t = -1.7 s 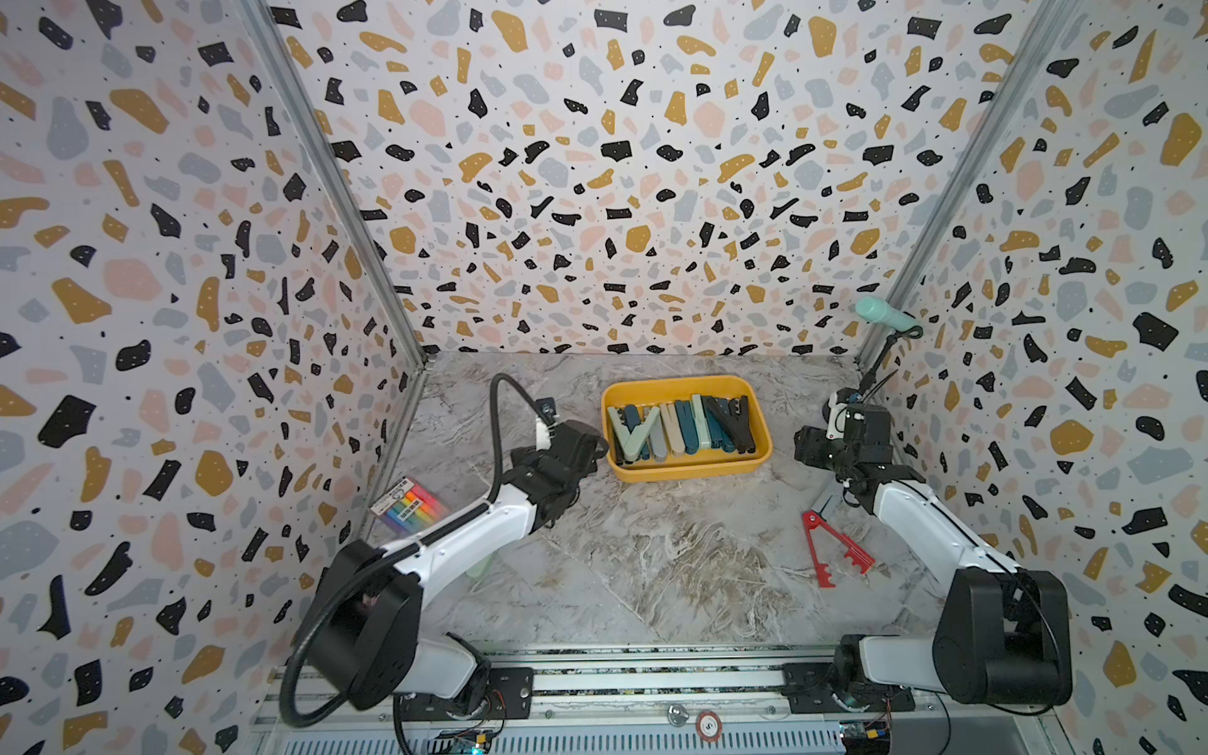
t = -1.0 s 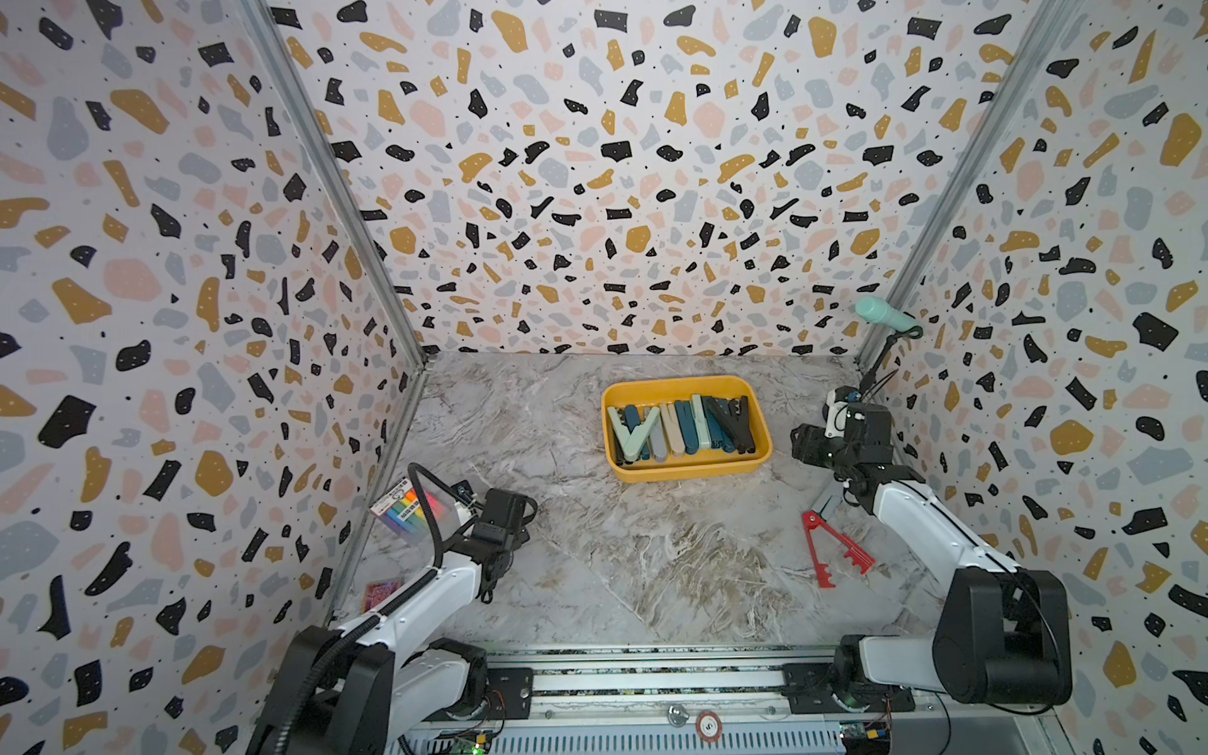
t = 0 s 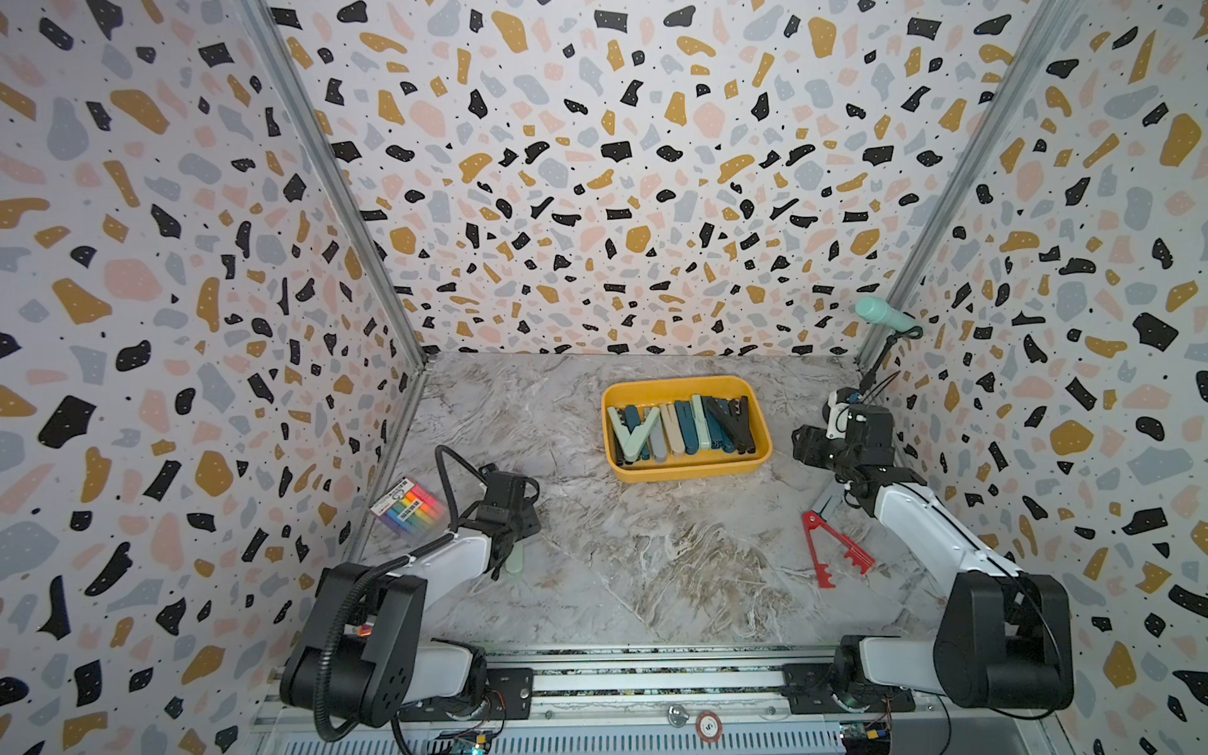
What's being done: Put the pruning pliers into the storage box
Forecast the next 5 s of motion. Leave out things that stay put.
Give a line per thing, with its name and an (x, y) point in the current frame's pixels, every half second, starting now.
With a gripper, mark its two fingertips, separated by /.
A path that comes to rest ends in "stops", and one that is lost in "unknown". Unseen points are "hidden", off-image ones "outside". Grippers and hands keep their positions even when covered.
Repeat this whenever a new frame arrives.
mint green pruning pliers: (513, 549) (528, 540) (535, 536) (537, 535) (538, 532) (538, 530) (542, 522) (609, 457) (658, 426) (668, 440) (663, 439)
left gripper: (510, 528)/(534, 532) (520, 523)/(542, 526) (526, 521)/(546, 523) (529, 521)/(547, 523) (531, 520)/(547, 522) (532, 518)/(547, 520) (536, 509)/(552, 511) (603, 445)/(618, 447) (652, 415)/(667, 418) (662, 430)/(678, 434) (658, 429)/(675, 434)
right gripper: (795, 457)/(804, 438) (796, 457)/(805, 438) (799, 457)/(808, 438) (802, 458)/(811, 439) (806, 459)/(815, 440) (809, 460)/(818, 441) (810, 461)/(819, 442) (809, 459)/(818, 441) (808, 466)/(818, 447) (808, 478)/(819, 459) (809, 481)/(820, 462)

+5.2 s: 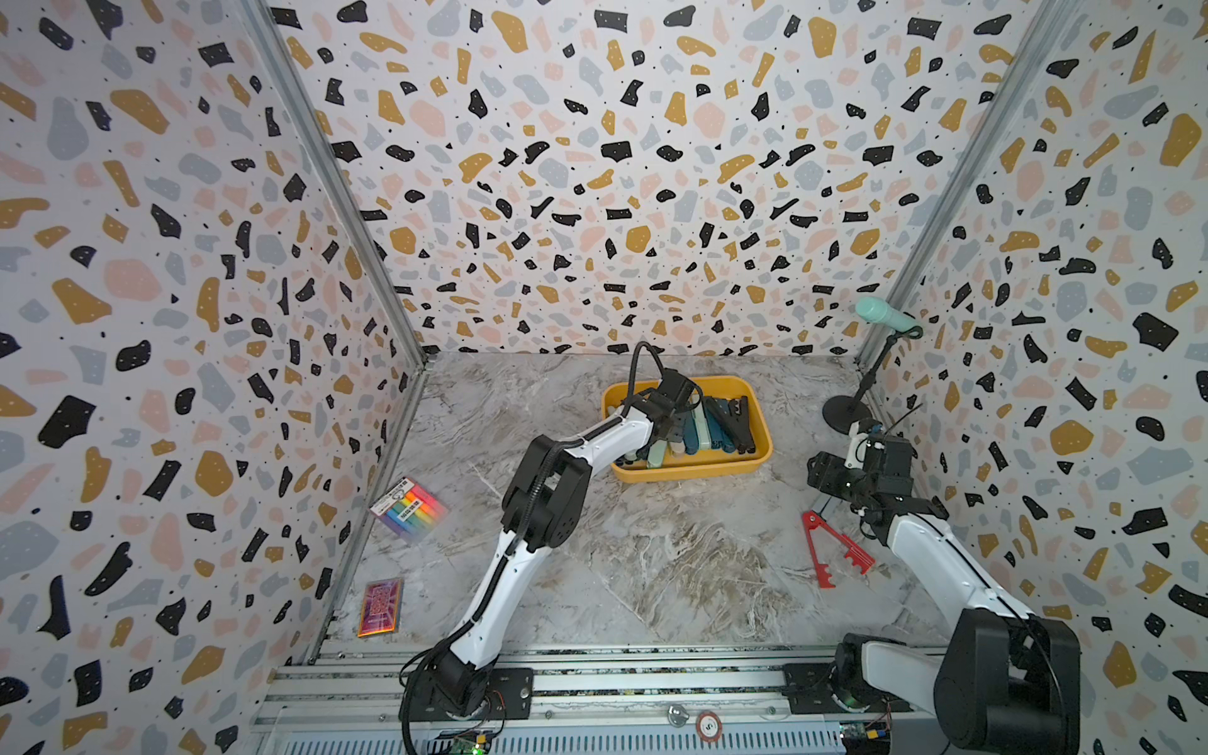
red pruning pliers: (832, 545) (832, 545) (832, 545) (832, 545) (817, 549) (797, 543) (756, 530) (736, 522) stops
left gripper: (655, 428)/(674, 434) (653, 425)/(678, 430) (666, 402)/(691, 408) (659, 415)/(683, 421) (642, 421)/(664, 427) (629, 422)/(651, 428) (626, 427)/(648, 433) (622, 431)/(643, 437) (618, 438)/(639, 444) (614, 443)/(635, 450) (597, 444)/(616, 451)
right gripper: (810, 483)/(821, 464) (812, 504)/(825, 485) (804, 530)/(819, 513) (800, 551)/(815, 534) (791, 557)/(810, 547) (772, 552)/(789, 547) (750, 528)/(767, 518) (764, 499)/(781, 478) (804, 502)/(823, 479) (812, 499)/(829, 483) (822, 491)/(835, 479)

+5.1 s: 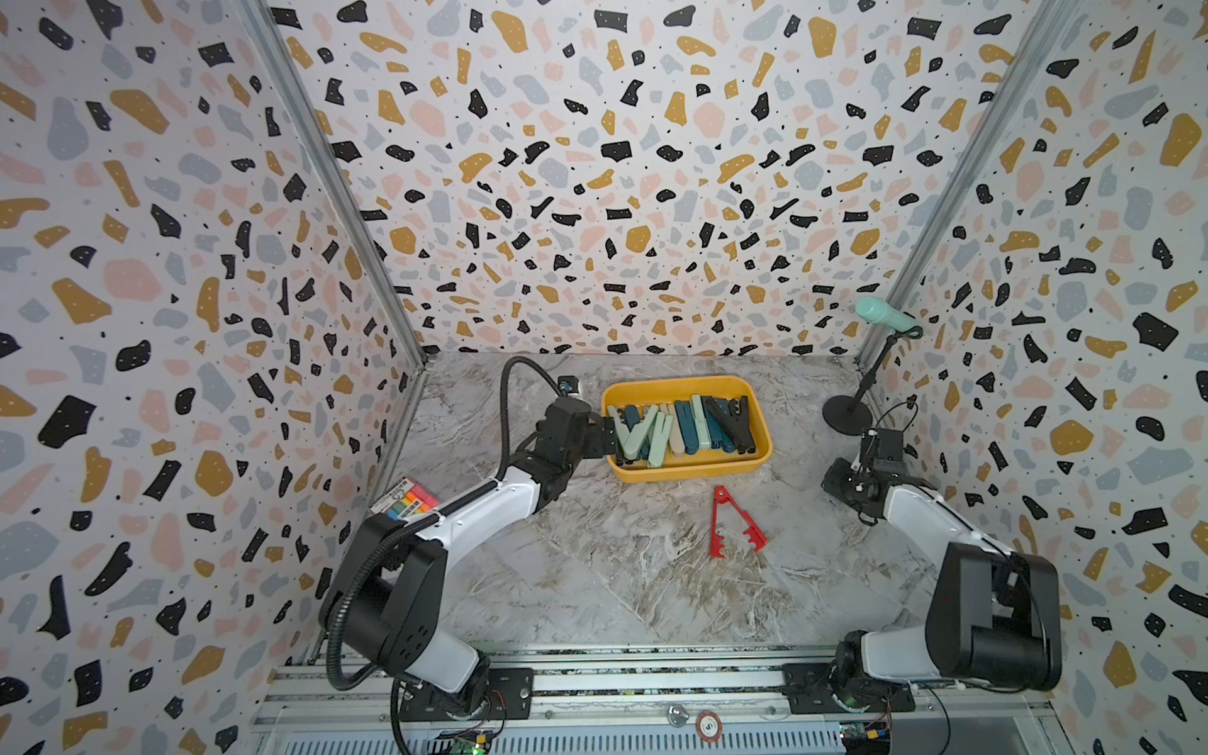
grey pruning pliers: hidden (721, 387) (704, 434) (702, 434) (701, 434) (694, 434) (685, 434) (681, 435) stops
left gripper: (593, 444)/(611, 451) (566, 457)/(583, 464) (557, 457)/(574, 464) stops
right gripper: (825, 489)/(836, 478) (713, 413)/(727, 411) (698, 436)/(713, 434) (697, 436)/(712, 434) (695, 436)/(710, 435) (687, 439)/(702, 437) (677, 442)/(692, 440) stops

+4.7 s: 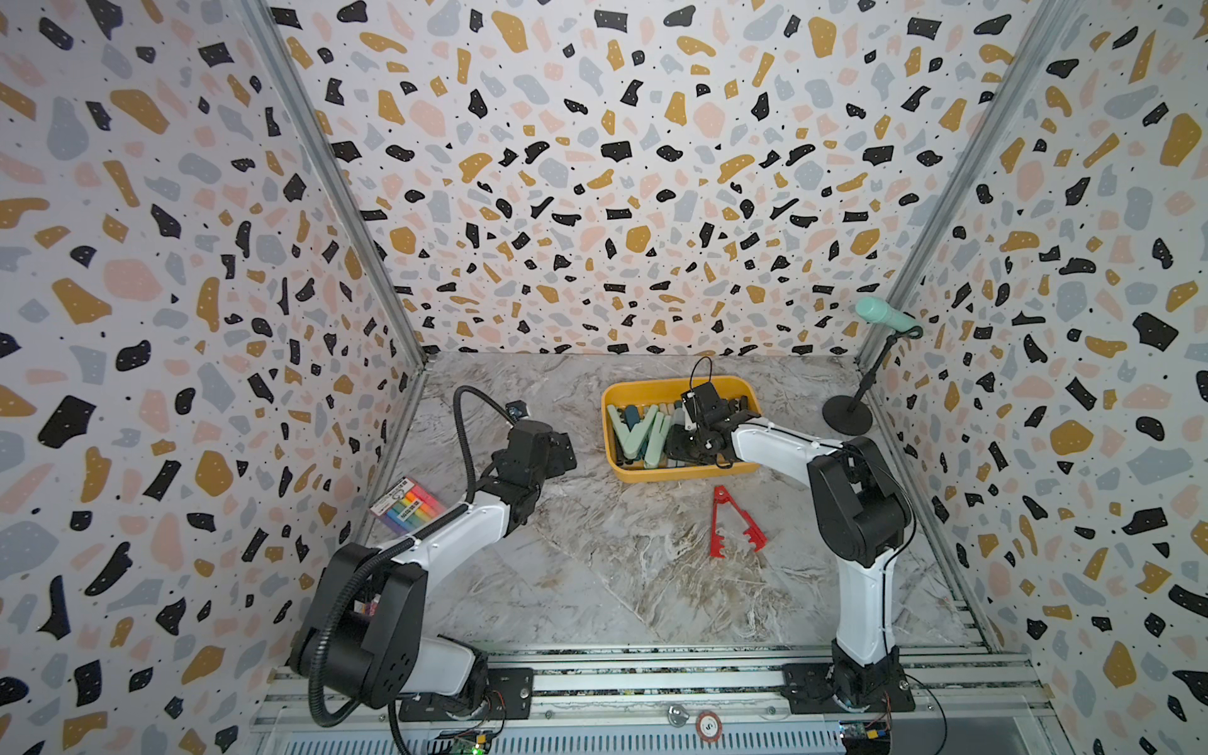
red pruning pliers: (732, 521) (732, 521) (732, 521) (733, 521) (736, 520) (738, 519) (734, 517) (732, 505) (721, 464) (704, 425) (711, 431)
right gripper: (666, 449)/(687, 449) (676, 442)/(695, 441) (708, 482)/(724, 476) (732, 524)/(749, 517) (740, 530)/(756, 521) (747, 520)/(763, 511) (744, 524)/(758, 517) (744, 523)/(757, 517) (734, 483)/(747, 476) (719, 432)/(732, 425) (721, 436)/(737, 426)

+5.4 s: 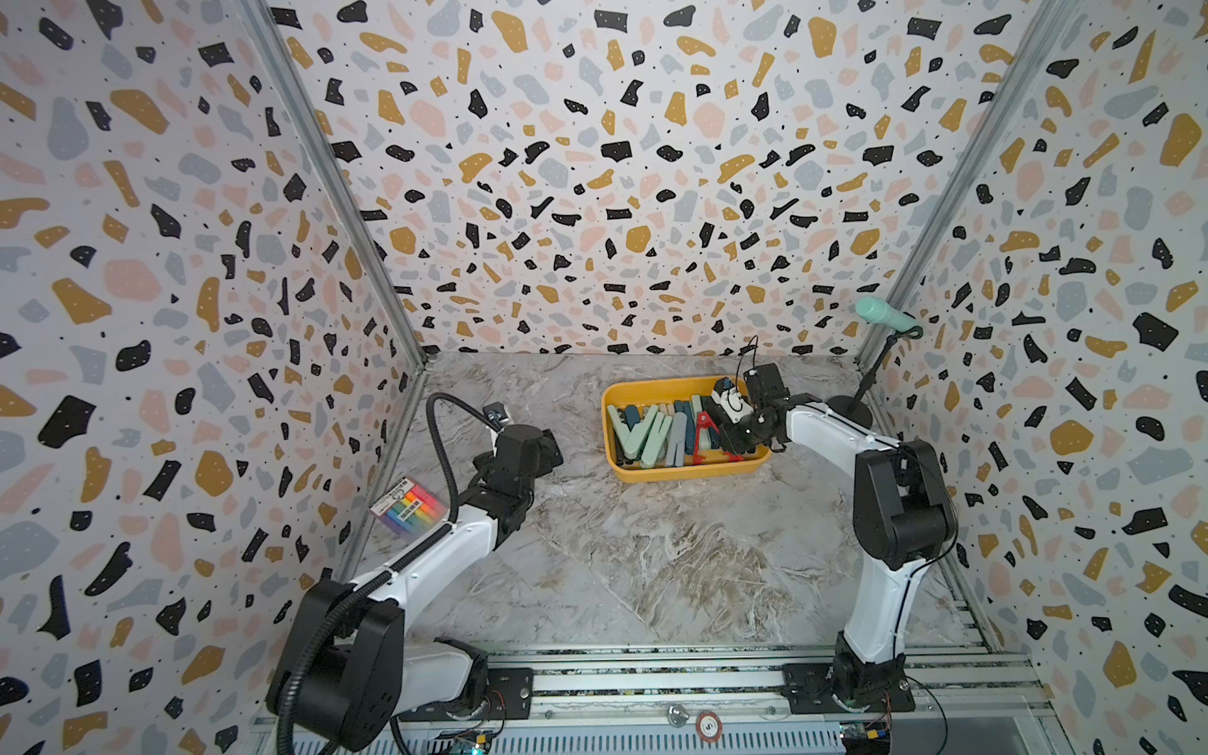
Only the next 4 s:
left gripper: (540, 451)/(559, 462) (510, 466)/(536, 481) (478, 471)/(506, 479) (463, 467)/(493, 467) stops
right gripper: (721, 438)/(740, 425) (762, 484)/(782, 476) (782, 490)/(805, 486) (782, 471)/(809, 470) stops

